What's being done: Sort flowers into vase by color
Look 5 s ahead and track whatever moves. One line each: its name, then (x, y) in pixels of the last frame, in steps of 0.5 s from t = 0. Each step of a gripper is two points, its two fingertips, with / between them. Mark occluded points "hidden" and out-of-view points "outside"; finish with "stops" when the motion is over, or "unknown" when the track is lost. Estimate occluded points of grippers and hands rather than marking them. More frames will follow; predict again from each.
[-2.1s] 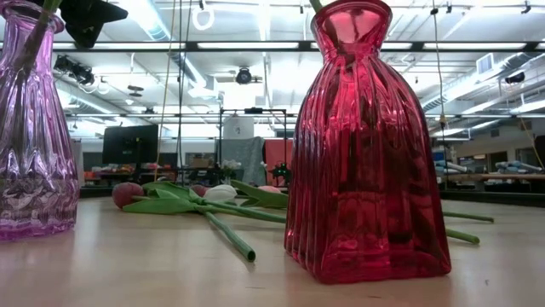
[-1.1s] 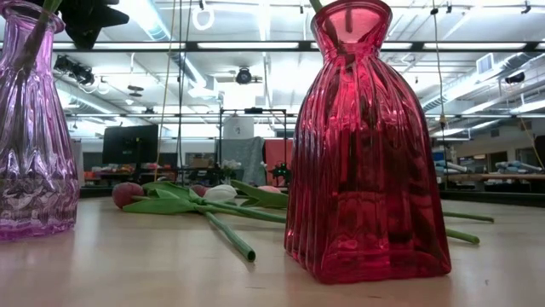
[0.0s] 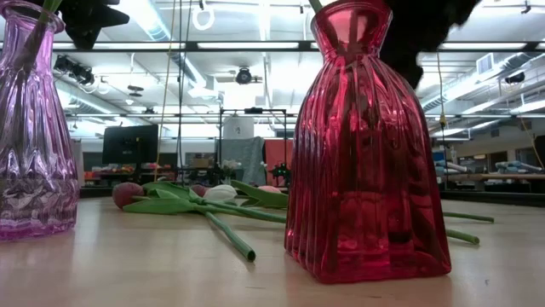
white tulip: (281, 201) (281, 201) (281, 201) (278, 166) (266, 65) (255, 31) (231, 21) (223, 13) (222, 12) (225, 15) (227, 20)
light pink tulip: (319, 197) (319, 197) (319, 197) (328, 199) stops
robot's left gripper: (129, 20)/(120, 3) (129, 21)/(120, 3) (129, 21)/(120, 3) (129, 21)/(120, 3) (138, 26)/(137, 12) (161, 8)/outside outside outside outside outside outside
robot's right gripper: (351, 69)/(350, 87) (325, 164)/(326, 170) (318, 202)/(321, 204) (342, 208)/(342, 208) (305, 85)/(306, 86) (250, 25)/(250, 26) outside outside outside outside outside

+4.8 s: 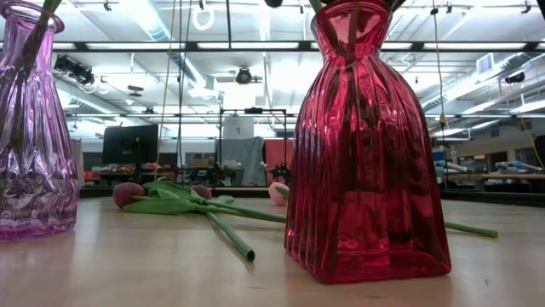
white tulip: (228, 19) (225, 21) (223, 24) (221, 26) hidden hidden hidden (28, 17) (28, 43) (24, 66) (21, 89)
robot's right gripper: outside outside outside outside outside outside/(295, 0) (314, 8)/(318, 26) stops

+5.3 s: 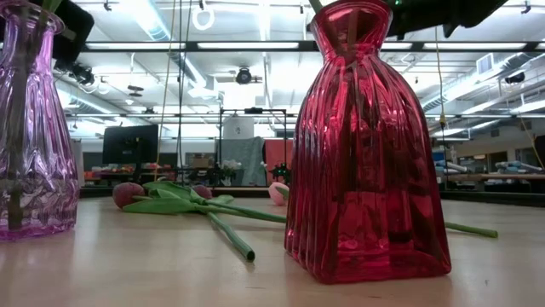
white tulip: (20, 102) (20, 102) (27, 104) (36, 107) stops
dark pink tulip: (206, 213) (206, 213) (206, 213) (206, 213) (206, 213) (206, 213) (206, 213) (208, 211) (225, 206) (249, 189) (255, 115)
light pink tulip: (332, 200) (332, 200) (332, 200) (332, 200) (332, 200) (332, 200) (332, 200) (332, 200) (332, 200) (349, 200) (349, 200)
mauve tulip with broad leaves: (223, 209) (223, 209) (223, 209) (223, 209) (223, 209) (223, 209) (223, 209) (223, 209) (223, 207) (203, 202) (201, 202)
purple ribbed glass vase: (32, 135) (32, 135) (34, 135) (43, 138) stops
robot's left gripper: (10, 0)/outside (57, 83)/(21, 69) (106, 120)/(92, 120) (108, 130)/(94, 132) (100, 99)/(87, 96) (107, 88)/(96, 83) (106, 89)/(96, 83) (105, 91)/(94, 85) (105, 91)/(94, 85) (106, 90)/(95, 84) (102, 77)/(89, 70)
robot's right gripper: (306, 29)/(311, 46) (280, 63)/(286, 79) (275, 64)/(282, 80) (243, 98)/(253, 111) (210, 140)/(226, 148) (191, 178)/(211, 180) (195, 179)/(211, 180) (196, 200)/(212, 200) (216, 205)/(223, 204) (217, 186)/(218, 186) (229, 108)/(229, 108)

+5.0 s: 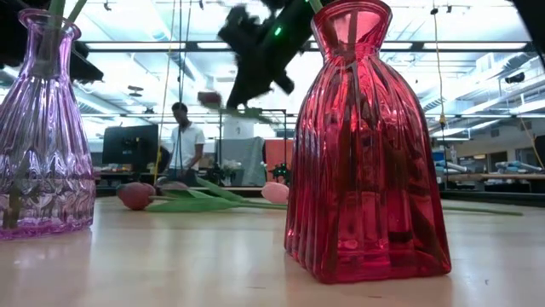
dark pink tulip: (255, 115) (298, 24) (407, 49) (484, 47) hidden hidden hidden hidden hidden hidden hidden
robot's left gripper: (102, 77)/(89, 70) (103, 57)/(87, 47) (102, 57)/(87, 48) (102, 46)/(87, 36) (102, 42)/(87, 31) stops
robot's right gripper: (229, 108)/(229, 108) (278, 9)/(278, 10) outside outside outside outside outside outside outside (362, 79)/(365, 90) (343, 151)/(349, 154)

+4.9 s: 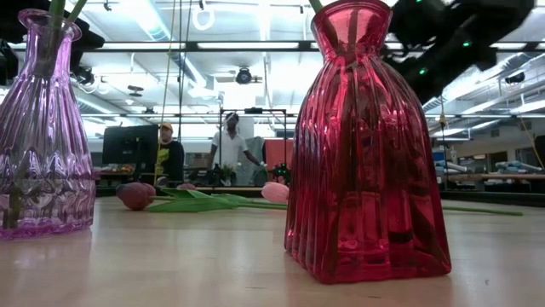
light pink tulip: (349, 200) (349, 200) (325, 169) (284, 117) (244, 66) (250, 40) (260, 43) (265, 49) (267, 53) (267, 53) hidden
robot's left gripper: (102, 42)/(87, 30) (103, 42)/(88, 29) (110, 20)/(98, 5) (140, 42)/(137, 32) (171, 43)/(170, 33) (209, 25)/(208, 16) outside outside outside outside outside
robot's right gripper: (345, 138)/(351, 144) (356, 192)/(359, 191) (370, 212)/(371, 209) (341, 191)/(341, 191) (260, 88)/(260, 88) (252, 43)/(252, 43) (251, 25)/(251, 25) (254, 3)/(254, 4) (254, 1)/(254, 2) (254, 3)/(253, 6) outside/(273, 2)

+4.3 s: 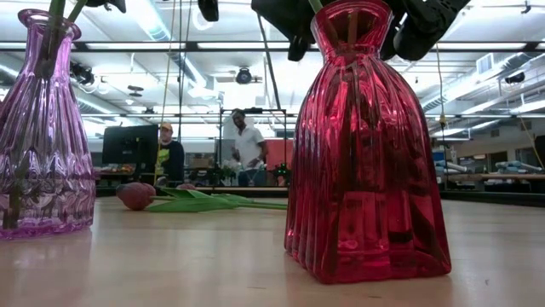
light pink tulip: (267, 53) hidden hidden hidden hidden hidden hidden (54, 26) (51, 45) (48, 65) (42, 90)
red ribbed glass vase: (363, 156) (363, 156) (363, 156) (363, 156) (363, 156) (363, 156) (368, 156) (380, 157) (372, 157) (364, 156) (360, 156)
robot's right gripper: (254, 3)/(254, 4) outside (291, 13)/(288, 26) (304, 42)/(305, 54) (311, 52)/(314, 65) (319, 48)/(322, 59) (319, 58)/(322, 69) (317, 51)/(319, 62) (317, 50)/(319, 62) stops

